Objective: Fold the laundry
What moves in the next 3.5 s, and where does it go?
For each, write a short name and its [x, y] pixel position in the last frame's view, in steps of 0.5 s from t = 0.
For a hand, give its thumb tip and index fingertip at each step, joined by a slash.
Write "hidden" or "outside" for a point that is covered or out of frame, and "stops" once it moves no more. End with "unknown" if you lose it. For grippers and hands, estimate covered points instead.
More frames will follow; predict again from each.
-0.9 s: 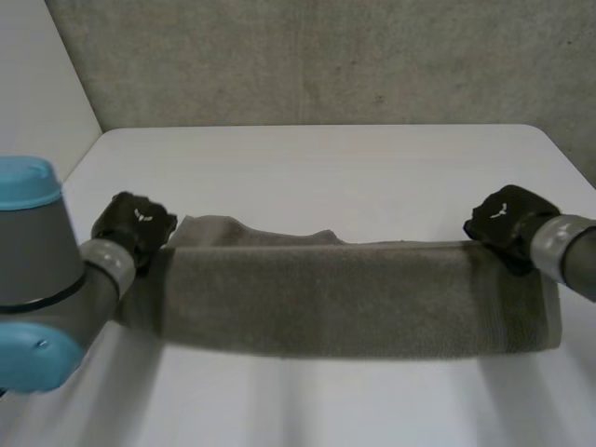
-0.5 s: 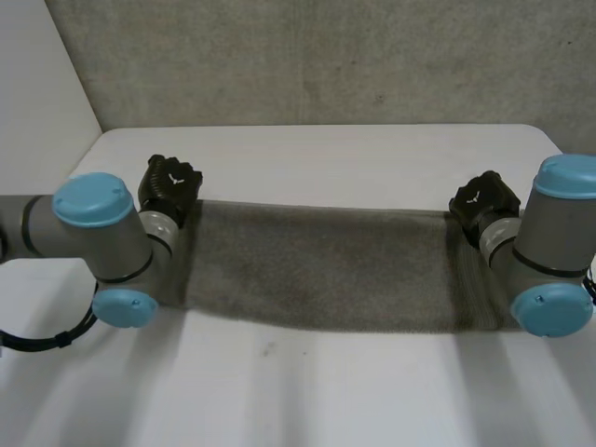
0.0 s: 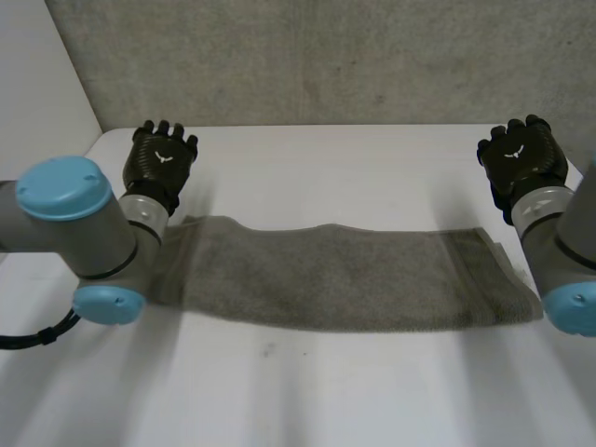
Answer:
gray towel: [339, 277] [339, 277] [376, 284] [355, 290] [323, 291] [314, 298] [308, 302] [309, 301]
left robot hand: [175, 204]/[193, 140] [178, 230]/[188, 150] [178, 240]/[185, 153] [177, 241]/[184, 153] [214, 264]/[230, 173] [230, 272]/[249, 180] [232, 259]/[246, 163] [272, 301]/[280, 210]
right robot hand: [508, 220]/[481, 146] [504, 282]/[481, 229] [558, 259]/[543, 222] [384, 283]/[364, 255] [346, 327]/[315, 272] [369, 293]/[336, 235] [343, 258]/[316, 185] [358, 277]/[335, 195]

